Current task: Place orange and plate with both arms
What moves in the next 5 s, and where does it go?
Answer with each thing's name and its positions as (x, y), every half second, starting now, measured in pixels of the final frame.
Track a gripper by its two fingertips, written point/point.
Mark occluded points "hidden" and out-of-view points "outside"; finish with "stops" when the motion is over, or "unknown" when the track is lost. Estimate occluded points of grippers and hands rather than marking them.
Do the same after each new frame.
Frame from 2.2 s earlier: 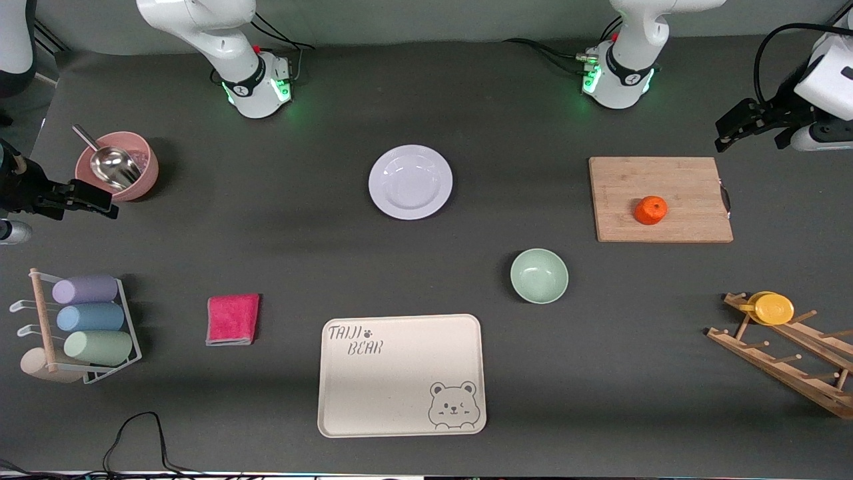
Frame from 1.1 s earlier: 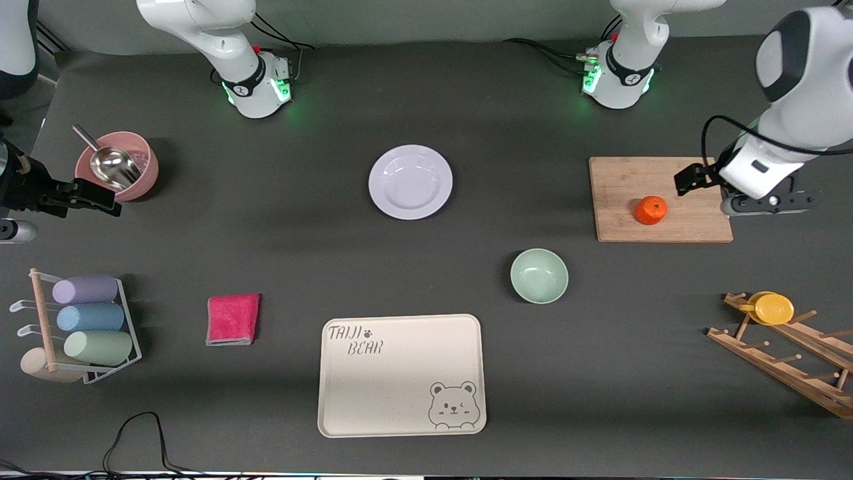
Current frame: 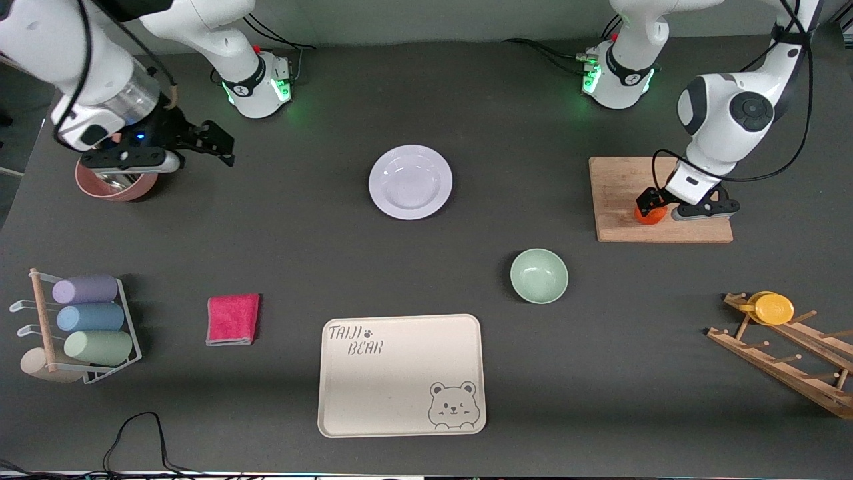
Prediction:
orange: (650, 209) (650, 209) (653, 210) (664, 207) (648, 184) (562, 156) (491, 151) (439, 156) (418, 170) (414, 176) (413, 181)
robot's left gripper: (643, 214)/(679, 211) (637, 216)/(670, 212) (639, 215)/(663, 211) (649, 212)/(675, 208) (640, 180)/(669, 177) (551, 160)/(580, 156) (462, 150)/(488, 140) (425, 160)/(449, 150) (403, 176)/(426, 167) (401, 180)/(423, 172) (396, 185)/(424, 175)
robot's right gripper: (187, 164)/(232, 162) (244, 145)/(288, 145) (257, 153)/(298, 148) (295, 166)/(325, 154) (326, 175)/(345, 161) (340, 190)/(354, 176) (345, 191)/(354, 177) (350, 192)/(356, 179) (350, 194)/(355, 181) stops

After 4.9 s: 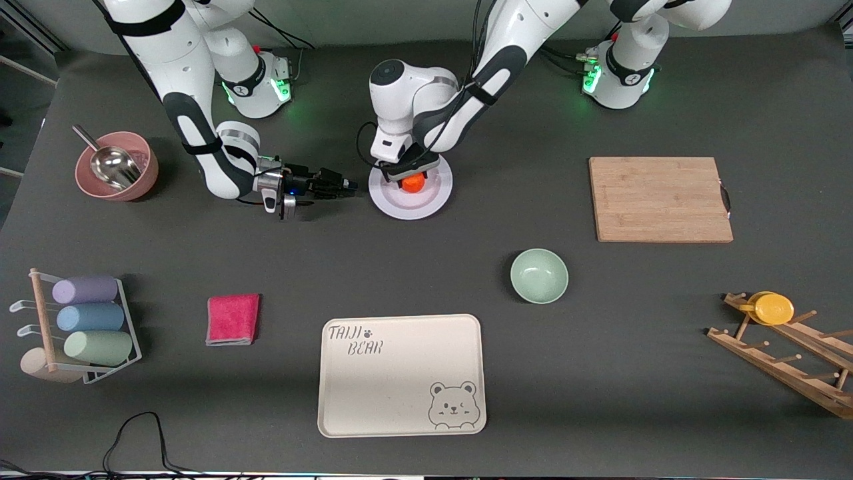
orange: (413, 180) (412, 182) (412, 183) (412, 183) (412, 183) (412, 183) (413, 181) (414, 190) (411, 199) (400, 269) (404, 340)
pale lavender plate: (411, 181) (411, 181) (411, 181) (411, 181) (411, 181) (411, 181) (412, 181) (412, 190) (409, 200) (399, 269) (401, 342)
robot's left gripper: (399, 184)/(422, 176) (393, 191)/(424, 179) (404, 202)/(438, 190) (479, 204)/(522, 191) (627, 219)/(678, 215) (730, 196)/(784, 188) (724, 193)/(778, 187) (734, 192)/(785, 185) stops
robot's right gripper: (355, 192)/(358, 186) (355, 191)/(357, 185) (355, 192)/(357, 185) (356, 194)/(358, 187) (362, 194)/(364, 187) (377, 189)/(379, 182) (380, 186)/(381, 185) (380, 193)/(380, 192) (375, 199)/(375, 198) (359, 267)/(359, 266) (362, 342)/(362, 341)

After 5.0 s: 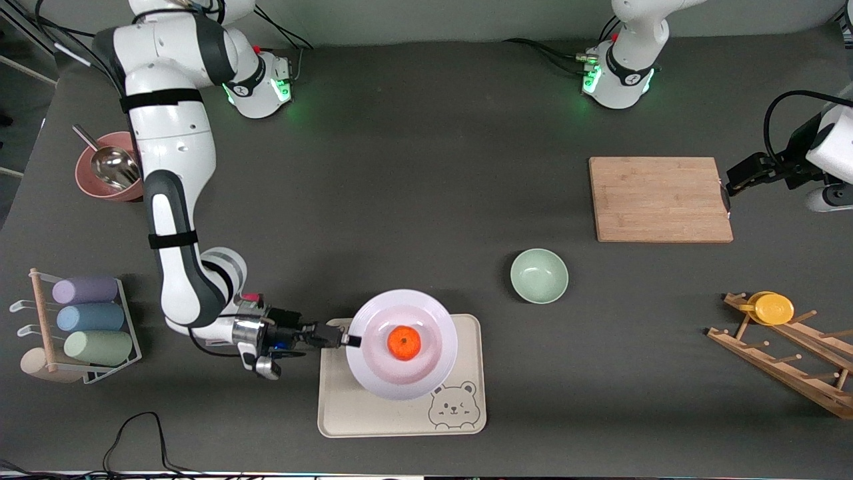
orange: (404, 343) (400, 367) (401, 363) (405, 360) (409, 357) stops
pale lavender plate: (401, 344) (397, 370) (398, 364) (402, 361) (406, 359) stops
robot's right gripper: (361, 343)/(362, 343) (360, 366)/(360, 366) (363, 361)/(363, 361) (367, 358)/(367, 358) (373, 355)/(374, 355) (370, 356)/(374, 354) (369, 356)/(374, 356) (354, 357)/(362, 356) (313, 360)/(327, 356) (225, 331)/(253, 319) (95, 275)/(140, 263)

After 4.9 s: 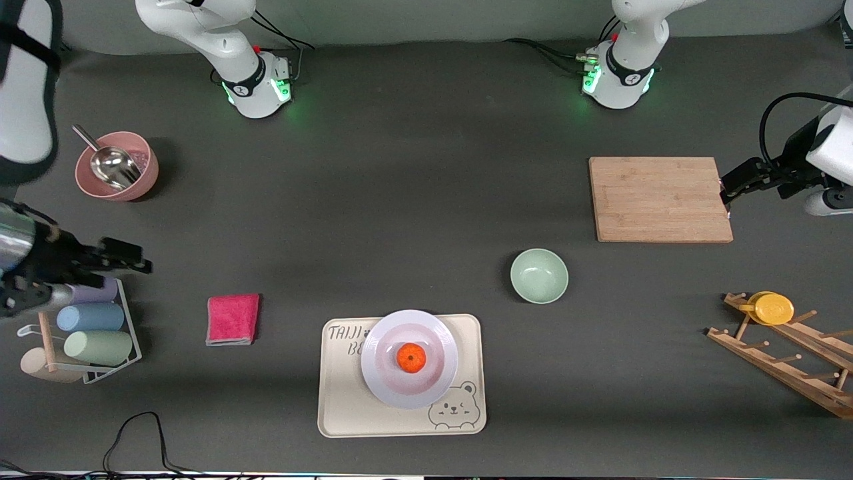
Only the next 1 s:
robot's right gripper: (107, 283)/(150, 270) (57, 228)/(110, 220) (53, 224)/(107, 217)

